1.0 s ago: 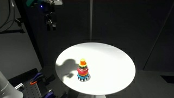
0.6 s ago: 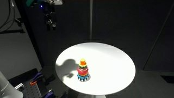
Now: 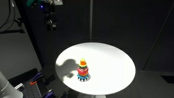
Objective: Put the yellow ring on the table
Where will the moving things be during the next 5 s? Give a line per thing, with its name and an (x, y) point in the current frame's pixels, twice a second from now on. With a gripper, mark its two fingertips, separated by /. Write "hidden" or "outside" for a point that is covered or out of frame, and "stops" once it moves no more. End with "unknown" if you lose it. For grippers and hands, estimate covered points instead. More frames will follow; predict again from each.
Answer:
gripper: (54, 31)/(49, 31) (62, 34)/(57, 33) (71, 39)/(66, 37) (79, 48)/(74, 44) (82, 56)/(78, 51) (82, 63)/(79, 57) (83, 65)/(80, 58) (84, 66)/(81, 60) (84, 67)/(81, 61) stops

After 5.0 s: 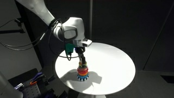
yellow ring: (83, 64) (83, 58) (80, 52) (74, 54) (71, 58) (72, 63) (74, 67) (75, 73) (76, 74) stops
gripper: (83, 67)/(81, 62) (83, 62)/(81, 58) (81, 55)/(78, 51) (75, 56)/(72, 53) (71, 61)/(69, 58) (73, 66)/(70, 63) (75, 70)/(73, 67) (76, 70)/(73, 66) (75, 68)/(73, 65) (72, 64)/(69, 61) (71, 57)/(68, 54)

